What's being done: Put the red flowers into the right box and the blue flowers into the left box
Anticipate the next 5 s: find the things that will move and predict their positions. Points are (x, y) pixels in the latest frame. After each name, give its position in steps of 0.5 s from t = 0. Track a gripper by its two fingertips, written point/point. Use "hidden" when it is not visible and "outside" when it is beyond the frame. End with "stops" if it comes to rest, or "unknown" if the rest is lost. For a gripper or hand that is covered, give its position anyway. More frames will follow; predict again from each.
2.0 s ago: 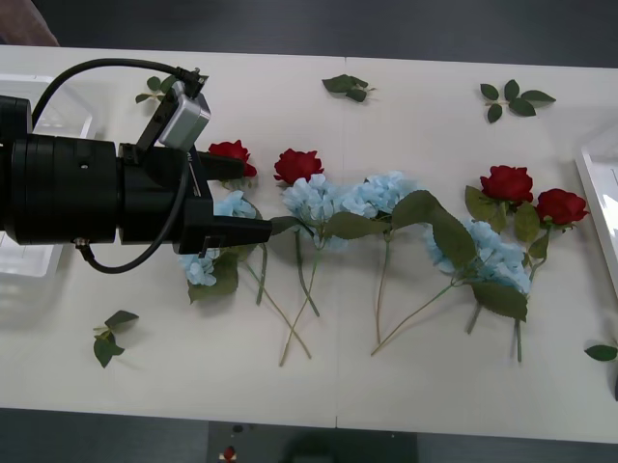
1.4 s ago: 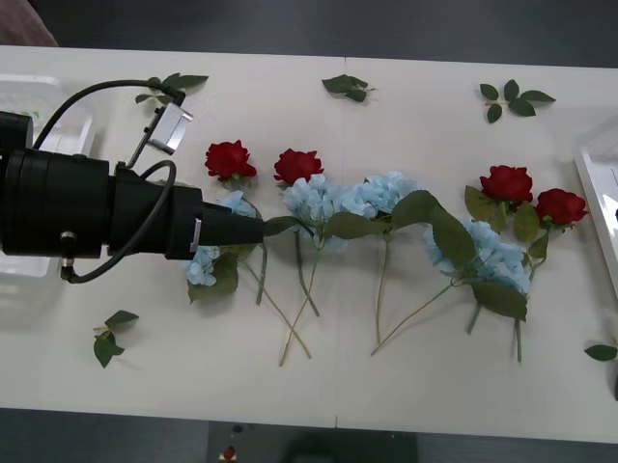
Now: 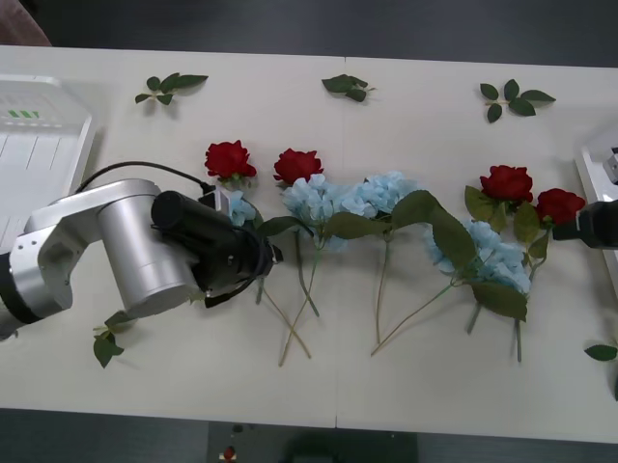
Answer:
blue hydrangea: (239, 268) (239, 268) (236, 269) (233, 271) (225, 276) (161, 197) (56, 141) (7, 133) (31, 171) stops
red rose: (545, 265) (545, 265) (544, 265) (540, 265) (542, 270) (564, 251) hidden hidden hidden hidden hidden
robot's left gripper: (278, 257)/(228, 276) (268, 257)/(221, 276) (267, 254)/(219, 269) (252, 266)/(224, 273) (232, 271)/(231, 271) (173, 199)/(173, 199) (24, 129)/(24, 129) outside (26, 130)/outside (125, 125)/(75, 130) (204, 158)/(157, 159)
robot's right gripper: (559, 234)/(611, 238) (540, 236)/(592, 237) (528, 239)/(579, 244) (526, 241)/(573, 245) (537, 245)/(550, 247) (560, 223)/(561, 223) outside outside outside outside outside

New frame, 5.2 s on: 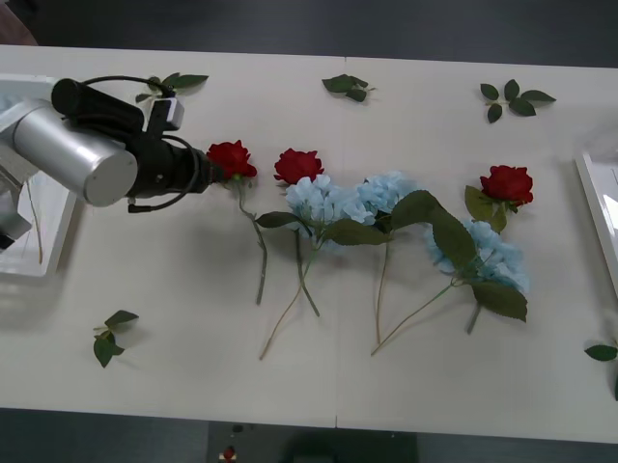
red rose: (496, 239) (496, 239) (496, 239) (495, 240) (496, 242) (514, 236) (556, 202) hidden hidden hidden hidden
red rose: (239, 214) (239, 214) (239, 214) (239, 214) (239, 214) (239, 214) (239, 210) (248, 185) (257, 159) (291, 128) (421, 76)
robot's left gripper: (220, 174)/(173, 174) (253, 189)/(206, 188) (256, 195)/(209, 189) (258, 198)/(211, 193) (263, 202)/(219, 199) (251, 207)/(233, 206) (245, 207)/(239, 207) (244, 208)/(244, 208) (237, 171)/(237, 171) (288, 107)/(287, 107) (411, 30)/(411, 31)
robot's right gripper: outside (547, 196)/(593, 202) (493, 217)/(538, 218) (494, 217)/(540, 217) (492, 222)/(519, 222) (507, 220)/(507, 220) (588, 166)/(589, 165) outside outside outside outside

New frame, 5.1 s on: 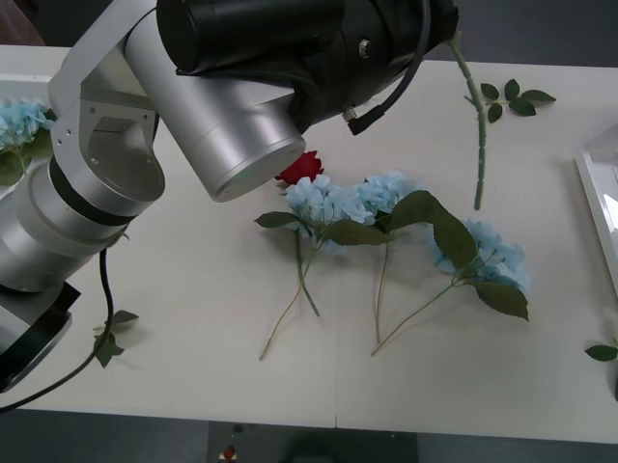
red rose: (447, 66) (495, 82) (491, 70) (489, 67) (488, 64) (487, 62) (485, 63) (504, 64) (563, 42) hidden hidden
robot's left gripper: (437, 18)/(437, 18) (489, 28)/(488, 29) (483, 18)/(482, 19) (480, 13)/(479, 14) (478, 10)/(478, 11) (477, 8)/(476, 8) outside/(461, 22) outside/(417, 40) (352, 156)/(299, 159) (307, 252)/(260, 226) (335, 264)/(291, 236)
robot's right gripper: outside outside outside (616, 92)/(592, 100) (513, 87)/(494, 101) (511, 93)/(500, 103) (508, 96)/(507, 96) (520, 105)/(519, 105) outside outside outside

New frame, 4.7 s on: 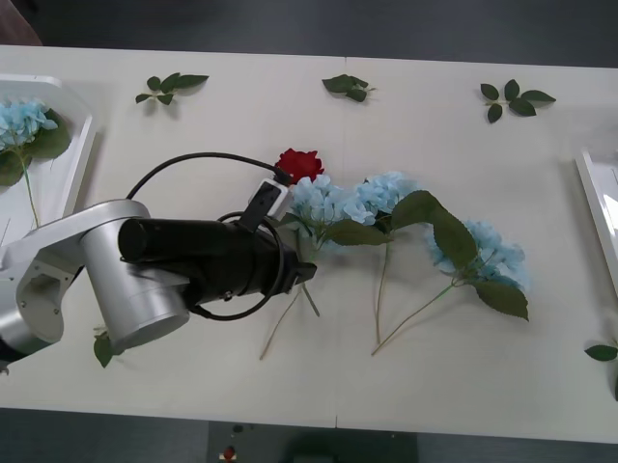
blue hydrangea: (316, 258) (317, 260) (319, 263) (300, 220) (229, 150) (50, 100) hidden (15, 192) stops
robot's left gripper: (311, 268)/(266, 240) (345, 264)/(303, 239) (342, 270)/(319, 257) (322, 253)/(322, 253) (237, 144)/(236, 144) outside outside outside outside (133, 135)/(76, 144) (269, 168)/(216, 172)
robot's right gripper: outside outside outside outside (581, 229)/outside (484, 260)/(537, 297) (422, 273)/(471, 311) (408, 277)/(453, 311) (407, 284)/(450, 317) (426, 300)/(431, 304) (433, 300)/(433, 300)

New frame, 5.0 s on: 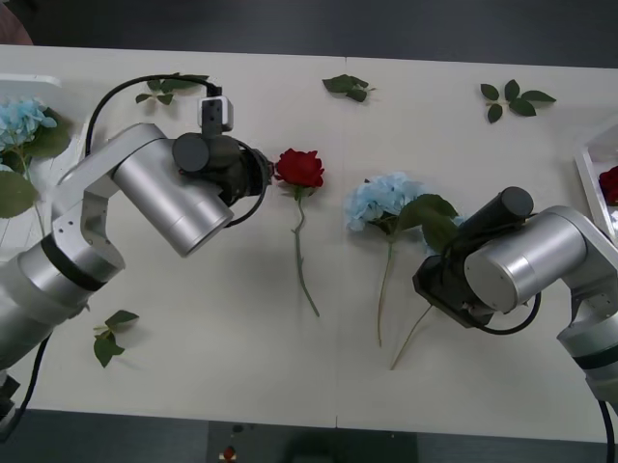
blue hydrangea: (462, 276) (474, 248) (477, 194) (453, 140) (417, 89) (359, 59) (322, 51) (318, 52) (318, 52) (375, 60) (465, 104)
red rose: (299, 224) (299, 224) (299, 224) (299, 224) (294, 223) (294, 216) (294, 211) (291, 213) stops
robot's left gripper: (269, 168)/(216, 172) (311, 185)/(261, 179) (312, 210)/(265, 199) (310, 217)/(275, 208) (294, 214)/(293, 214) (296, 208)/(295, 208) (292, 200)/(292, 200) (292, 200)/(292, 200) (310, 200)/(272, 193) (315, 163)/(264, 162) (296, 168)/(245, 162)
robot's right gripper: (433, 300)/(433, 300) (481, 268)/(482, 268) (468, 220)/(468, 221) (440, 169)/(440, 169) (410, 93)/(409, 94) (353, 25)/(353, 25) (319, 24)/(319, 24) (320, 23)/(320, 23) (320, 23)/(320, 23) (355, 45)/(355, 45) (452, 130)/(452, 130)

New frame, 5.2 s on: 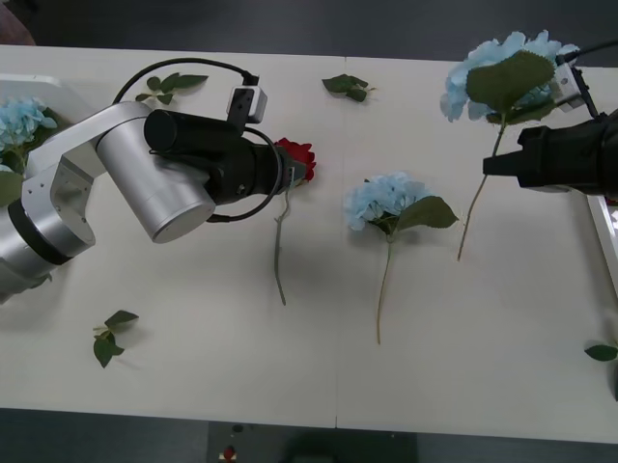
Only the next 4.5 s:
blue hydrangea: (500, 130) (502, 163) (503, 195) (505, 228) stops
red rose: (290, 214) (290, 214) (290, 214) (290, 214) (290, 214) (290, 214) (290, 201) (291, 187) (367, 140) (462, 85)
robot's left gripper: (300, 169)/(249, 163) (296, 181)/(247, 174) (300, 199)/(253, 187) (299, 203)/(253, 189) (301, 207)/(257, 189) (291, 205)/(270, 196) (281, 205)/(280, 205) (290, 186)/(290, 186) (335, 134)/(334, 134) (462, 28)/(461, 28)
robot's right gripper: (486, 166)/(486, 166) (542, 201)/(542, 201) (516, 200)/(552, 206) (504, 184)/(534, 198) (528, 182)/(558, 197) (519, 170)/(539, 191) (507, 146)/(511, 172) (542, 117)/(510, 153) (548, 110)/(507, 154) (517, 114)/(500, 147)

